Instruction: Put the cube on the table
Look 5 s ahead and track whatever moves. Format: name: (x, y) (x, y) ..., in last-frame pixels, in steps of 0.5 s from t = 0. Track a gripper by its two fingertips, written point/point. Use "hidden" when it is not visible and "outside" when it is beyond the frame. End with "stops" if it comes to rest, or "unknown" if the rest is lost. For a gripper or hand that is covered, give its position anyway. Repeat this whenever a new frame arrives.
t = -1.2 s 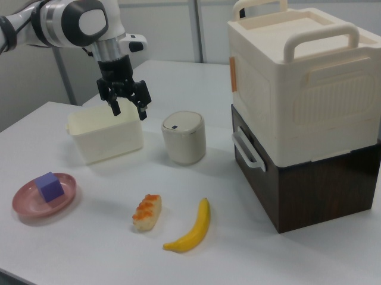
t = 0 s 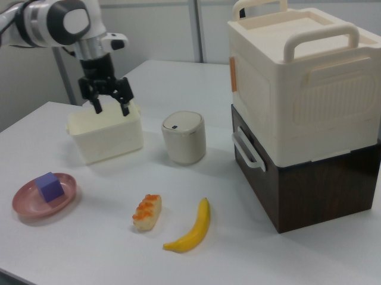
purple cube: (49, 187) (49, 187) (49, 187) (49, 187) (50, 186) (51, 181) (59, 177) (84, 175) (109, 174) (126, 173) (126, 173)
gripper: (129, 115)/(104, 114) (87, 118)/(61, 120) (55, 150)/(25, 156) (62, 171)/(34, 179) (67, 179)/(41, 188) (62, 183)/(47, 189) (66, 168)/(50, 174) (111, 159)/(96, 163) (139, 161)/(118, 165) (145, 144)/(121, 147) (141, 119)/(118, 115)

